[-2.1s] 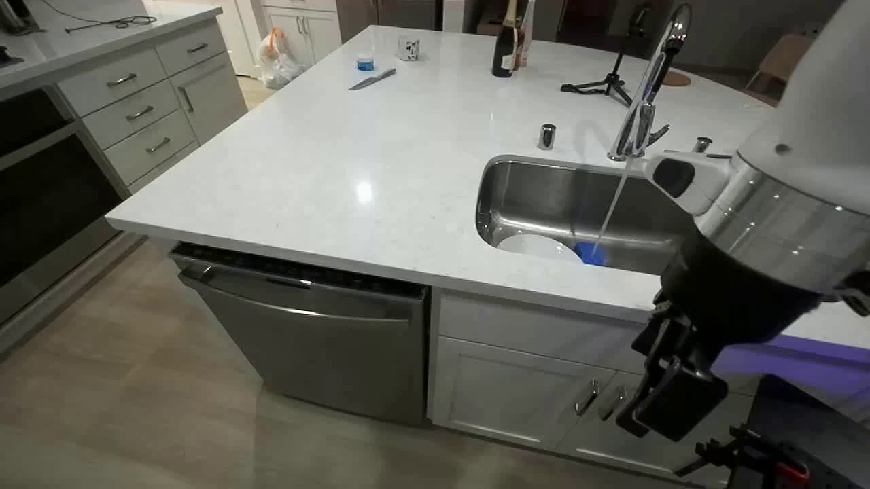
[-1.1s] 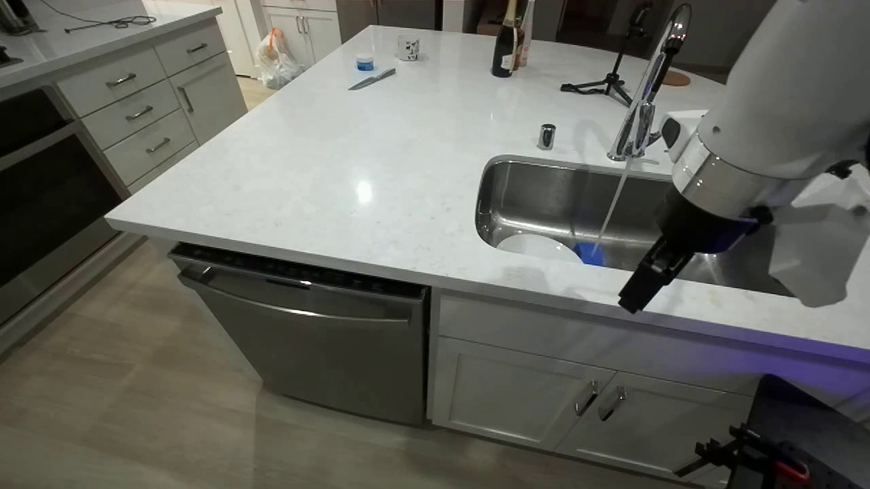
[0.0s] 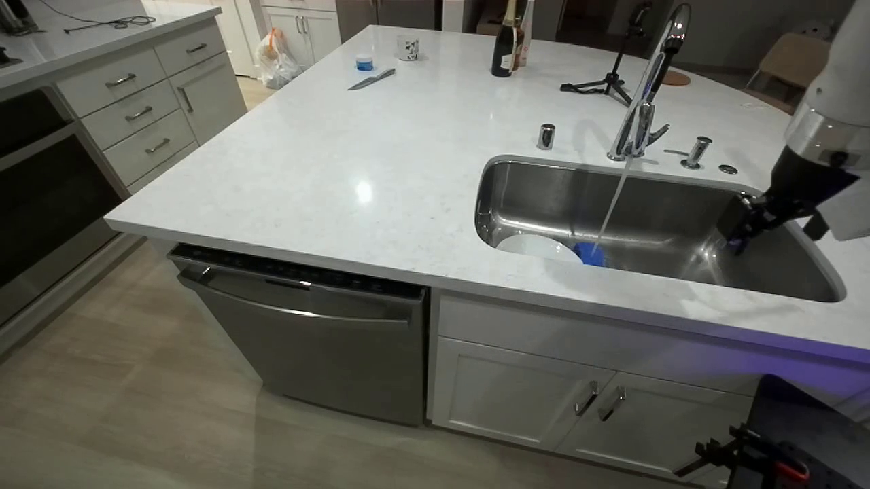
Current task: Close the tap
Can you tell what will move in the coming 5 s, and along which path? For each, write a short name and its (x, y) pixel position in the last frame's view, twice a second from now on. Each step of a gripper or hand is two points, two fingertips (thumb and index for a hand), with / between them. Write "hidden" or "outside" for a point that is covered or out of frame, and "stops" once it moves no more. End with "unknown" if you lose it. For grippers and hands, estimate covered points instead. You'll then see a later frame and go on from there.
gripper: (803, 236)/(734, 252) outside/(813, 250) outside outside outside outside/(838, 210) (836, 212)/(779, 200) (801, 185)/(750, 173) (794, 178)/(746, 164) (772, 177)/(728, 165) (758, 154)/(714, 144)

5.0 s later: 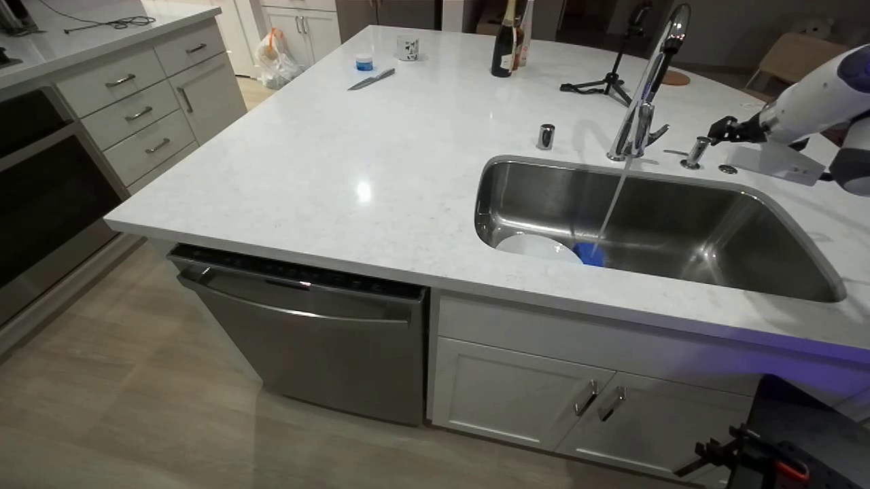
gripper: (758, 154)/(714, 144) (748, 155)/(705, 149) (729, 152)/(688, 147) (725, 143)/(684, 139) (722, 144)/(683, 140) (715, 144)/(681, 140) (683, 138)/(672, 137) (683, 137)/(663, 134) (687, 140)/(657, 135) (677, 136)/(645, 129) (666, 132)/(652, 126)

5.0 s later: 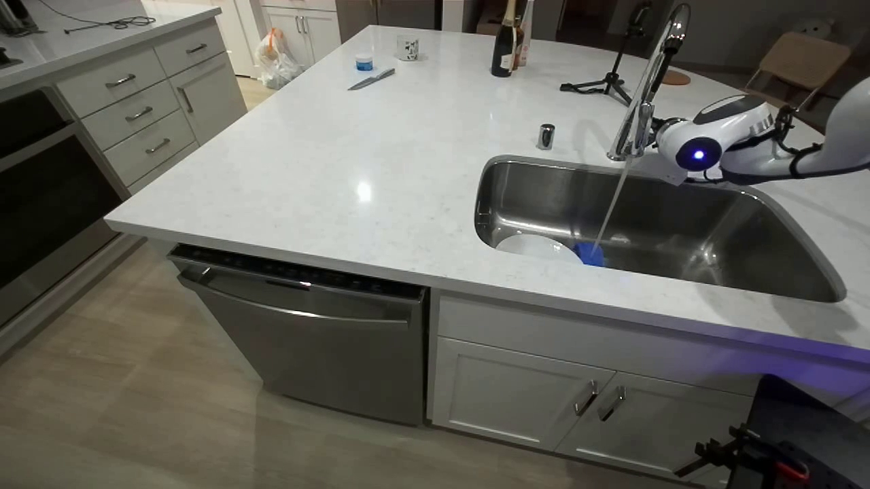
gripper: (666, 132)/(652, 126) (671, 120)/(669, 119) (704, 112)/(682, 106) (735, 89)/(696, 84) stops

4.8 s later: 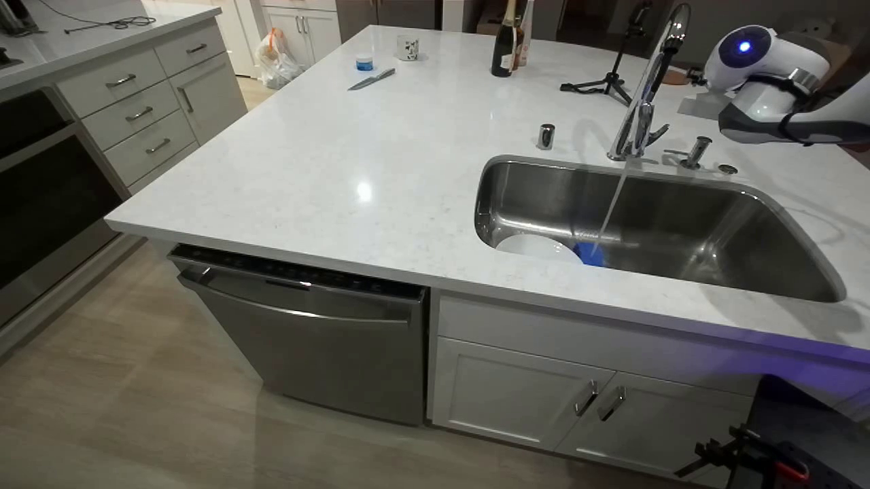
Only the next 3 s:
curved chrome tap spout: (652, 77) (652, 77) (652, 77) (652, 77) (652, 77) (650, 77) (631, 77)
human hand: outside outside (809, 30)/(806, 11) (733, 70)/(722, 78) (666, 103)/(657, 124) (718, 29)/(719, 17) (658, 16)/(644, 27)

